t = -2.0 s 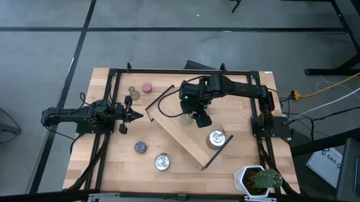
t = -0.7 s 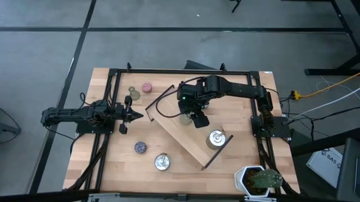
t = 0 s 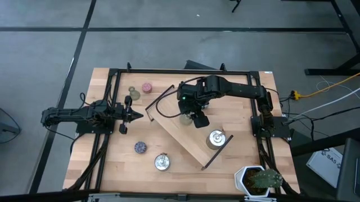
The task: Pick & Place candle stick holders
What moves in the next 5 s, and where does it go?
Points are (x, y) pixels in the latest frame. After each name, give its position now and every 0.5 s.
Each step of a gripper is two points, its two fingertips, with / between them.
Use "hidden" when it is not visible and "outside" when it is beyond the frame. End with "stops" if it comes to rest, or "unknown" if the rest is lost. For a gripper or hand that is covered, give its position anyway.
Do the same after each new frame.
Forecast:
robot's right gripper: (191, 118)/(188, 111) (191, 120)/(187, 109) (195, 117)/(191, 104) (196, 117)/(193, 105) (195, 115)/(193, 108) (195, 111)/(194, 106) (198, 100)/(198, 99) (205, 109)/(205, 108) (201, 117)/(201, 116) (197, 119)/(197, 119) (193, 118)/(193, 118)

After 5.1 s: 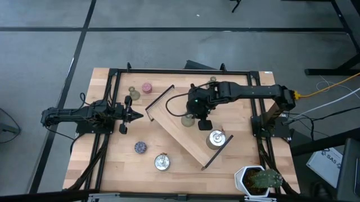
robot's right gripper: (192, 118)/(192, 118) (193, 117)/(193, 117) (201, 101)/(201, 101) (207, 84)/(207, 84) (215, 76)/(215, 76) (214, 76)/(215, 74) (210, 77)/(216, 71) (209, 82)/(217, 74) stops

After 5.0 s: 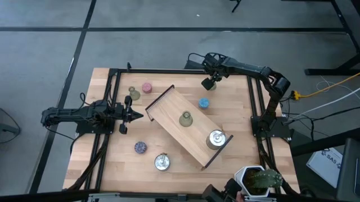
green glass candlestick holder: (211, 84) (211, 84) (211, 84) (212, 83) (212, 82) (210, 85) (208, 93) (207, 102) (205, 111) (204, 119) (202, 121)
robot's right gripper: (210, 83)/(217, 77) (210, 83)/(215, 78) (210, 82)/(215, 78) (212, 83)/(216, 79) (211, 81)/(215, 76) (208, 82)/(211, 77) (211, 90)/(213, 84) (210, 102)/(209, 95) (208, 109)/(205, 102) (208, 118)/(204, 112) (205, 121)/(201, 115)

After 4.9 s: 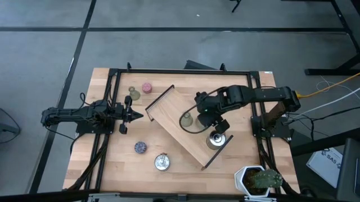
green glass candlestick holder: (202, 121) (200, 122) (199, 122) (199, 122) (197, 121) (196, 121) (196, 119) stops
robot's right gripper: (206, 121)/(201, 114) (204, 121)/(200, 115) (203, 121)/(199, 115) (203, 121)/(198, 114) (201, 121)/(196, 114) (200, 120)/(196, 113) (200, 117)/(196, 110) stops

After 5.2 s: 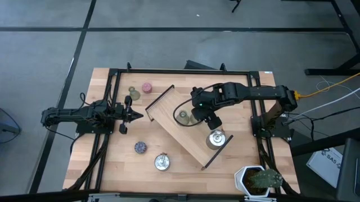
robot's right gripper: (200, 117)/(195, 109) (199, 118)/(194, 108) (202, 115)/(198, 104) (210, 113)/(207, 103) (205, 113)/(204, 109) (202, 112)/(202, 110) (201, 111)/(200, 109) (201, 113)/(200, 111) (200, 114)/(199, 112) (201, 112)/(201, 110) (204, 101)/(204, 99)

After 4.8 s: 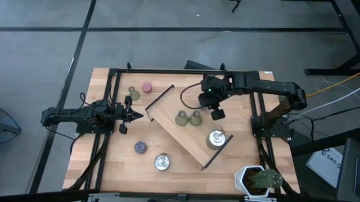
robot's right gripper: (203, 106)/(202, 104) (206, 95)/(205, 93) (206, 91)/(206, 89) (208, 98)/(208, 93) (207, 100)/(207, 91) (208, 103)/(207, 93) (204, 102)/(204, 89) (201, 98)/(202, 85) (201, 97)/(202, 84) (204, 102)/(203, 89) (204, 105)/(204, 92)

